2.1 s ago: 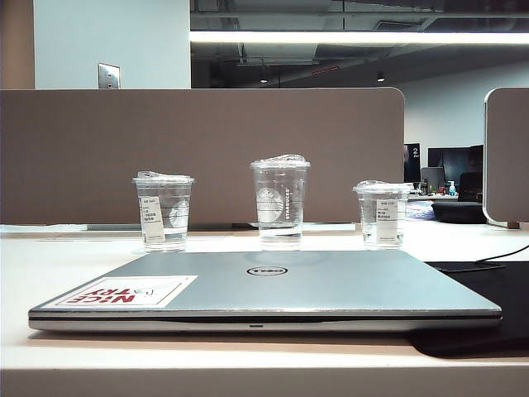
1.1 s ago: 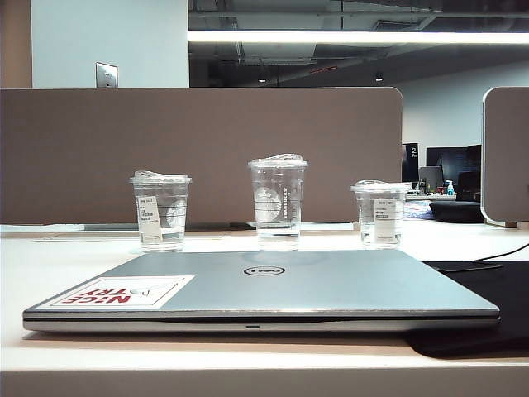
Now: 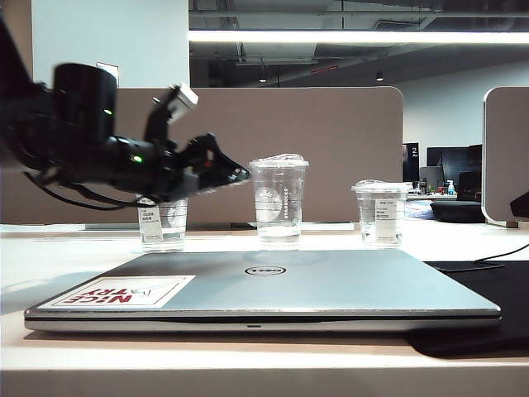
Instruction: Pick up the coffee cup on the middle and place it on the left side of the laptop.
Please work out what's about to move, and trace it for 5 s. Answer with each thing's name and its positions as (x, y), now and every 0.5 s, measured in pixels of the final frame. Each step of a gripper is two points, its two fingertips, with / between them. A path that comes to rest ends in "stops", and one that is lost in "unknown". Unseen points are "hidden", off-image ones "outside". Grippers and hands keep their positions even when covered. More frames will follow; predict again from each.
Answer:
tall clear Starbucks cup with lid: (279, 203) (279, 203) (279, 203) (279, 203) (282, 202) (282, 202) (279, 174) (235, 140) (132, 129) (74, 177) (65, 197)
robot's left gripper: (218, 184)/(250, 175) (246, 208)/(279, 203) (252, 216)/(286, 212) (268, 210)/(299, 208) (275, 207)/(306, 207) (280, 204)/(303, 206) (284, 183)/(306, 184) (231, 140)/(253, 137) (133, 137)/(160, 135) (68, 185)/(103, 188) (70, 207)/(101, 207)
robot's right gripper: (514, 210)/(514, 210) (514, 213)/(514, 213) (514, 222)/(514, 222) (514, 225)/(514, 225) (514, 228)/(514, 228) (514, 228)/(514, 228) (514, 228)/(514, 228) (505, 205)/(505, 205) (439, 199)/(439, 199) (420, 208)/(420, 208) (418, 225)/(418, 225)

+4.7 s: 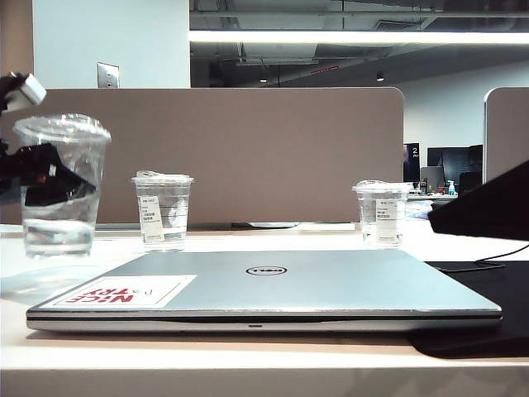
tall clear Starbucks cup with lid: (60, 184) (68, 202) (69, 210) (69, 213) stops
robot's left gripper: (62, 186)/(96, 186) (73, 206)/(103, 206) (68, 210)/(105, 210) (62, 216)/(101, 212) (3, 197)/(47, 191) (4, 135)/(31, 121) outside outside outside outside outside
robot's right gripper: (418, 212)/(418, 212) (419, 234)/(419, 234) (419, 234)/(419, 234) (419, 234)/(419, 234) (423, 232)/(423, 232) (486, 188)/(486, 188) outside outside stops

